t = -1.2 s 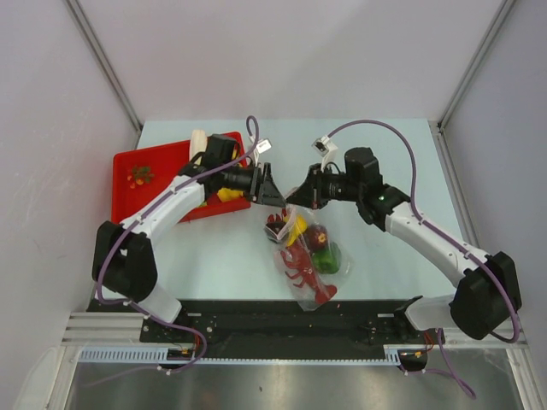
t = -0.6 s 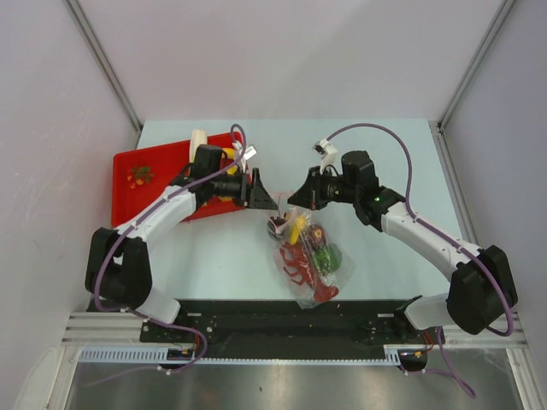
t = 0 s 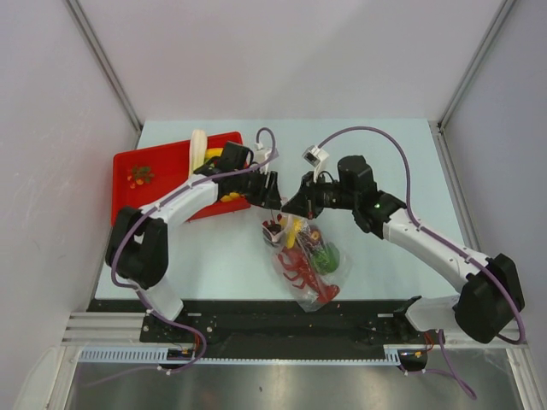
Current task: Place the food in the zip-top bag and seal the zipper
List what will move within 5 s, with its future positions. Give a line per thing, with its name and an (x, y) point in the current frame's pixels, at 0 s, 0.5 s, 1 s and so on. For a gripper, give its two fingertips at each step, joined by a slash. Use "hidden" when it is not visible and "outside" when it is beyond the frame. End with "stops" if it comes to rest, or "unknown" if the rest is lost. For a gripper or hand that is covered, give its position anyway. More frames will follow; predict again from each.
clear zip-top bag: (307, 256) (307, 255) (303, 244) (300, 236) (304, 240) (309, 246) (306, 242) (309, 244) (308, 245) (309, 241) (312, 232)
red toy lobster: (299, 264) (302, 267) (301, 248) (301, 233) (306, 235) (312, 240) (307, 238) (311, 239) (309, 239) (309, 235) (314, 228)
yellow toy pear: (294, 231) (299, 235) (294, 248) (290, 261) (290, 266) (289, 265) (288, 268) (290, 266) (290, 266) (291, 264) (297, 257)
green toy pepper: (325, 258) (330, 263) (327, 261) (323, 262) (322, 269) (319, 276) (320, 274) (319, 275) (318, 275) (321, 271) (328, 262)
dark red toy apple: (311, 237) (315, 244) (318, 242) (315, 244) (309, 255) (306, 258) (307, 259) (306, 257) (305, 257) (308, 255) (315, 247)
dark round toy fruit: (273, 232) (274, 236) (272, 230) (271, 226) (275, 226) (282, 223) (277, 228) (280, 225) (279, 226) (279, 229) (287, 228)
robot's left gripper: (275, 205)/(284, 208) (290, 209)/(290, 209) (297, 196)/(297, 196) (305, 199)/(305, 199) (311, 198)/(311, 198) (323, 205)/(323, 208) (296, 169)/(299, 192) (327, 182)/(325, 205) (333, 202)/(333, 202) (311, 195)/(311, 195) (283, 191)/(283, 191)
robot's right gripper: (283, 208)/(283, 208) (289, 214)/(302, 193) (332, 200)/(344, 181) (326, 209)/(332, 190) (322, 201)/(323, 199) (322, 202)/(322, 202) (325, 203)/(325, 203) (324, 204)/(324, 204) (325, 204)/(325, 204) (329, 201)/(329, 201) (338, 189)/(338, 189)

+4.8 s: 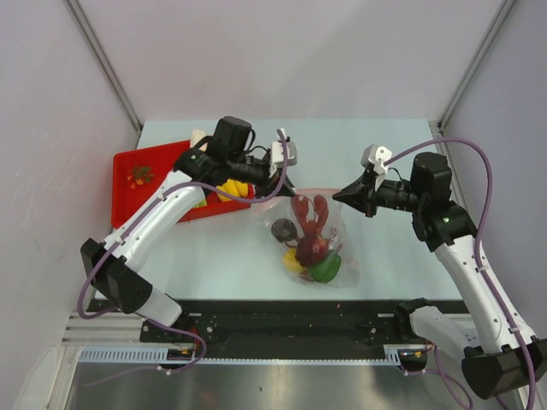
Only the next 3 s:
clear zip-top bag: (310, 236) (315, 226) (314, 225) (288, 235) (291, 248) (304, 245) (295, 238)
red toy lobster: (311, 231) (318, 222) (315, 224) (284, 238) (286, 252) (303, 246) (294, 244)
yellow toy pear: (295, 261) (302, 251) (307, 249) (304, 251) (299, 263) stops
green toy pepper: (325, 266) (333, 254) (333, 247) (307, 238) (311, 245) (323, 248) (321, 247)
dark red toy apple: (312, 250) (320, 241) (319, 235) (289, 223) (289, 226) (307, 225) (305, 225)
dark round toy fruit: (284, 230) (292, 225) (297, 230) (288, 239) (280, 247) (291, 238) (291, 237)
robot's left gripper: (294, 192)/(294, 192) (272, 193)/(272, 193) (255, 200)/(255, 200) (253, 215)/(253, 215) (271, 230)/(271, 230) (273, 230)/(273, 230) (230, 204)/(243, 225)
robot's right gripper: (334, 194)/(334, 194) (347, 184)/(347, 184) (357, 183)/(357, 183) (348, 210)/(348, 210) (345, 202)/(354, 193) (346, 204)/(365, 191) (343, 206)/(364, 194)

